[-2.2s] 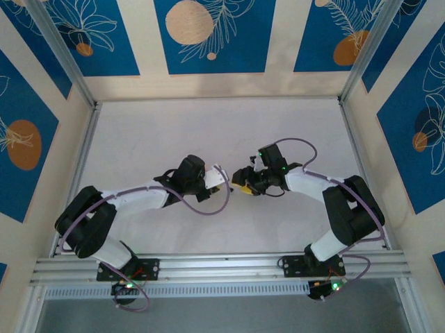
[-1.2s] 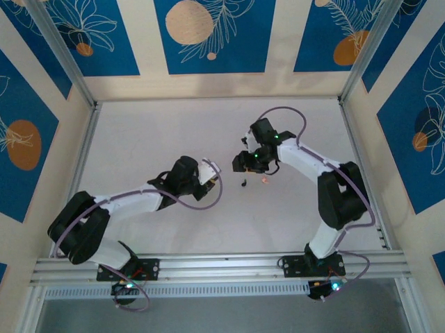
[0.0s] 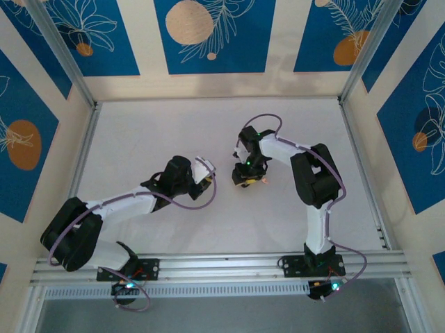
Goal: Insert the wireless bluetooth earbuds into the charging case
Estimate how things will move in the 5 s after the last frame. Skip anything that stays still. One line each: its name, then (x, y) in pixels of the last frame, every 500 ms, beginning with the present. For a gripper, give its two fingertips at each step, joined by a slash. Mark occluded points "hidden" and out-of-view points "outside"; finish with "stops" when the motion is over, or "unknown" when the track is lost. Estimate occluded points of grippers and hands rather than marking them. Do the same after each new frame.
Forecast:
black charging case: (210, 176) (209, 177) (207, 177) (203, 175) (202, 175) (203, 176) (205, 176) (207, 177) (208, 178) (212, 180) (220, 183)
robot's left gripper: (206, 176)/(209, 179) (207, 176)/(210, 179) (203, 177)/(206, 180) (199, 175)/(202, 178) (199, 176)/(202, 179) (200, 177)/(203, 180) (201, 176)/(204, 179) (201, 176)/(204, 179) (203, 177)/(206, 179) (209, 184)/(211, 187) (220, 189)/(221, 192)
robot's right gripper: (237, 184)/(247, 183) (237, 189)/(246, 187) (238, 185)/(246, 179) (239, 187)/(245, 181) (246, 181)/(252, 176) (249, 177)/(258, 176) (247, 183)/(255, 182) (246, 184)/(253, 184) (248, 185)/(253, 185) (249, 186)/(254, 186) (245, 181)/(249, 182)

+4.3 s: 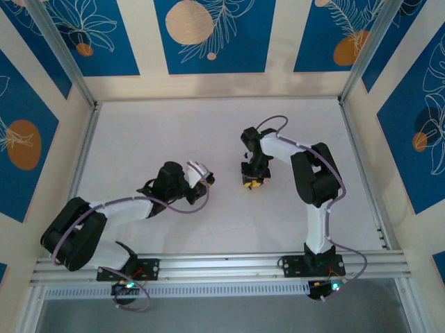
black charging case: (209, 179) (217, 182) (225, 185) (227, 185) (226, 182) (225, 179) (225, 177) (225, 176) stops
black earbud: (250, 186) hidden hidden hidden hidden hidden hidden hidden hidden hidden (235, 194)
robot's left gripper: (206, 181)/(209, 184) (216, 187)/(218, 190) (224, 189)/(226, 191) (227, 188)/(228, 191) (227, 185)/(229, 188) (226, 182)/(228, 185) (225, 178)/(227, 181) stops
robot's right gripper: (248, 185)/(252, 185) (246, 182)/(251, 182) (243, 178)/(248, 178) (235, 174)/(239, 174) (228, 175)/(232, 175) (225, 177)/(229, 175) (223, 176)/(227, 174) (224, 176)/(228, 175) (222, 177)/(228, 174) (220, 178)/(228, 174) (224, 174)/(233, 171)

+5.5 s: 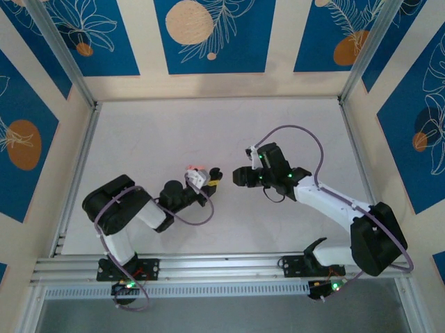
black charging case: (216, 175) (190, 168) (176, 167) (171, 169) (167, 172) (170, 173) (182, 173) (208, 171) (216, 168) stops
robot's left gripper: (215, 178)/(218, 180) (192, 170)/(195, 172) (169, 171)/(173, 172) (166, 174)/(170, 175) (166, 175)/(170, 176) (167, 176)/(171, 177) (182, 177)/(185, 179) (208, 175)/(210, 177) (217, 171)/(219, 174) stops
robot's right gripper: (234, 176)/(243, 175) (220, 187)/(227, 178) (204, 189)/(203, 180) (202, 197)/(199, 190) (203, 198)/(201, 193) (202, 195)/(201, 193) (211, 187)/(211, 185) (223, 176)/(223, 174) (220, 166)/(221, 165) (216, 164)/(217, 163) (215, 162)/(216, 160)

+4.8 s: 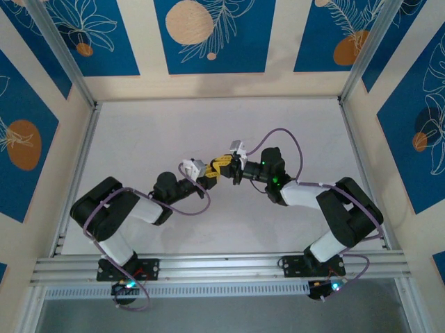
black charging case: (216, 166) (216, 166) (215, 166) (214, 167) (214, 167) (215, 166) (214, 168) (210, 171) (203, 175) (195, 179) (192, 181)
black earbud: hidden hidden hidden hidden hidden hidden (212, 179) (216, 206) (220, 215) (224, 223) (228, 231)
robot's left gripper: (218, 169)/(220, 172) (218, 169)/(220, 172) (218, 168)/(220, 171) (217, 169)/(219, 172) (217, 170)/(219, 173) (217, 169)/(219, 173) (217, 170)/(219, 173) (208, 173)/(211, 176) (195, 179)/(198, 181) (192, 182)/(195, 184) (191, 184)/(194, 187)
robot's right gripper: (215, 163)/(216, 161) (215, 160)/(216, 159) (215, 160)/(216, 158) (215, 160)/(216, 158) (218, 162)/(219, 160) (220, 161)/(221, 160) (220, 164)/(221, 163) (221, 162)/(224, 160) (226, 184)/(233, 185) (228, 219)/(237, 222) (224, 223)/(233, 225)

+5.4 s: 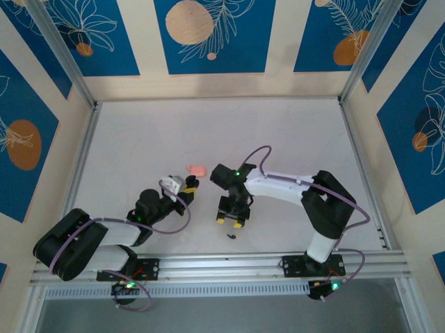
black charging case: (192, 182) (192, 183) (192, 183) (192, 183) (192, 184) (192, 184) (192, 184) (194, 185) (204, 191) (212, 196) (213, 195)
robot's left gripper: (191, 185)/(194, 187) (191, 185)/(194, 188) (191, 186)/(194, 188) (191, 186)/(194, 188) (191, 186)/(194, 189) (191, 187)/(194, 189) (191, 187)/(194, 189) (191, 188)/(194, 190) (203, 197)/(205, 200) (212, 199)/(214, 202) (215, 198)/(216, 202)
robot's right gripper: (223, 222)/(235, 225) (227, 241)/(238, 244) (225, 238)/(236, 241) (223, 226)/(233, 230) (227, 228)/(237, 231) (226, 230)/(234, 233) (226, 231)/(232, 233) (228, 231)/(232, 232) (233, 210)/(238, 210) (227, 187)/(231, 186) (217, 187)/(220, 184)

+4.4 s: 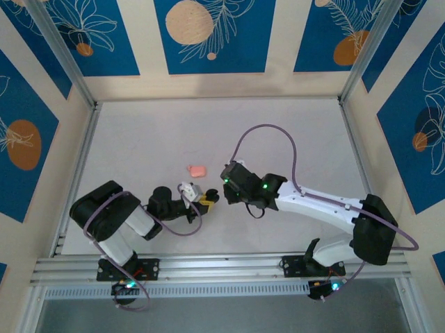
robot's right gripper: (229, 189)/(233, 188) (218, 187)/(222, 184) (214, 190)/(217, 187) (214, 191)/(217, 187) (212, 192)/(215, 189) (212, 197)/(216, 193) (210, 196)/(219, 187) (216, 190)/(225, 183) (226, 196)/(229, 195) (221, 195)/(223, 194) (219, 196)/(220, 195)

